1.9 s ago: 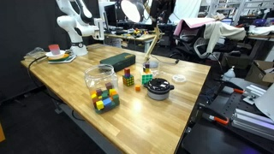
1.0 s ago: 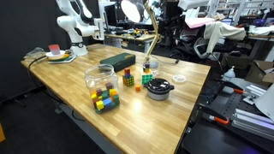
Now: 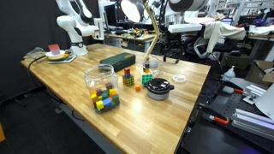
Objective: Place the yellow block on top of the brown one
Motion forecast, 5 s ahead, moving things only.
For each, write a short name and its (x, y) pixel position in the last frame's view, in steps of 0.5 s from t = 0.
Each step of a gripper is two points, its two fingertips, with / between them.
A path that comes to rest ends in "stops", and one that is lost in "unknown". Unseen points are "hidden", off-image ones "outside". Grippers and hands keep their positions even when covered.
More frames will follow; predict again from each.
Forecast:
gripper: (180, 59)/(165, 61) (178, 60)/(164, 61) (180, 69)/(165, 70) (180, 74)/(165, 74) (178, 75)/(163, 75) (172, 80)/(158, 79) (170, 79)/(157, 77) (177, 83)/(163, 80) (175, 83)/(161, 80) (172, 83)/(159, 81) (168, 84)/(162, 83)

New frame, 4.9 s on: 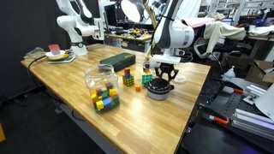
yellow block: hidden hidden (164, 74) (164, 65) (157, 63) (157, 63) (141, 60) (134, 62) (132, 62) (131, 62) (128, 63)
gripper: (169, 84)/(161, 82) (166, 82)/(162, 81) (166, 74)/(162, 73) (167, 65)/(162, 65) (159, 63)/(154, 63) (159, 62)/(155, 63) (143, 58)/(138, 59) (134, 62)/(130, 63) (134, 62)/(130, 63) (131, 61)/(128, 62) (128, 63)/(125, 64)

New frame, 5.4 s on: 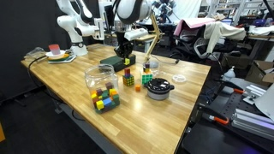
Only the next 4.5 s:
gripper: (127, 61)/(124, 62) (127, 61)/(124, 62) (128, 62)/(125, 63) (129, 64)/(125, 66) (129, 67)/(126, 68) (128, 66)/(124, 67) (127, 66)/(124, 67) (128, 65)/(124, 67) (132, 64)/(123, 68) (135, 58)/(123, 62)

